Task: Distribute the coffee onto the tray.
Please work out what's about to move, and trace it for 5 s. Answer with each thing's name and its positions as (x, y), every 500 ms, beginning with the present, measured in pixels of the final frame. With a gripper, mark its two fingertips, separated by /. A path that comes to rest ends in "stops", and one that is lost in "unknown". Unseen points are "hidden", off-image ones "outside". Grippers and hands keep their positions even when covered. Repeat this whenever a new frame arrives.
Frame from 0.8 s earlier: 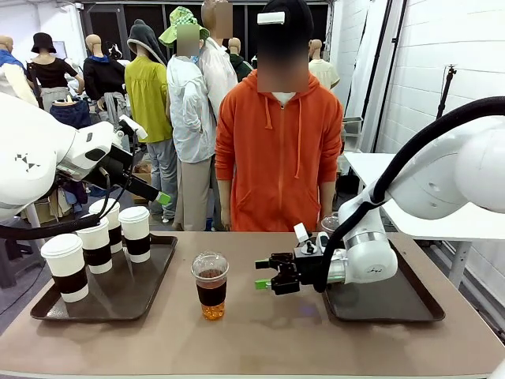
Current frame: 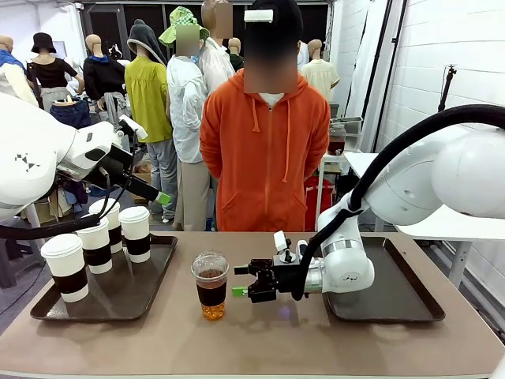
clear plastic cup of iced coffee: (211, 284) (211, 284) (211, 284) (210, 284) (209, 284) (206, 283) (210, 273) (246, 255) (272, 246) (287, 245) (301, 243)
robot's right gripper: (232, 272)/(230, 291) (223, 277)/(222, 297) (218, 277)/(217, 297) (209, 279)/(207, 299) (203, 279)/(201, 298) (197, 284)/(196, 297) (200, 277)/(198, 290) (232, 253)/(231, 266) (278, 244)/(279, 256) (291, 242)/(291, 254) (292, 245)/(293, 256)

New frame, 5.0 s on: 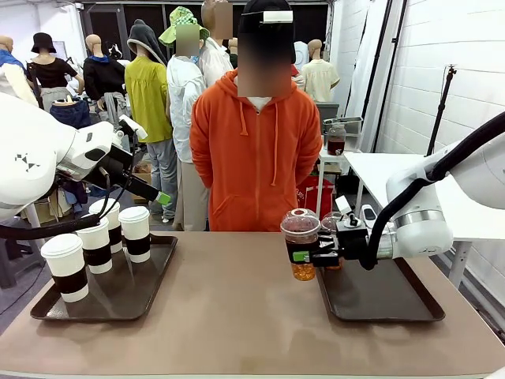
clear plastic cup of iced coffee: (301, 243) (320, 249) (339, 254) (349, 260) (352, 266) (352, 269) stops
robot's right gripper: (292, 245)/(293, 256) (317, 251)/(317, 262) (333, 255)/(333, 267) (338, 260)/(339, 273) (341, 267)/(342, 279) (341, 270)/(342, 281) (343, 269)/(343, 283) (349, 272)/(349, 286) (365, 277)/(365, 290) (375, 277)/(374, 290) (374, 278)/(374, 291)

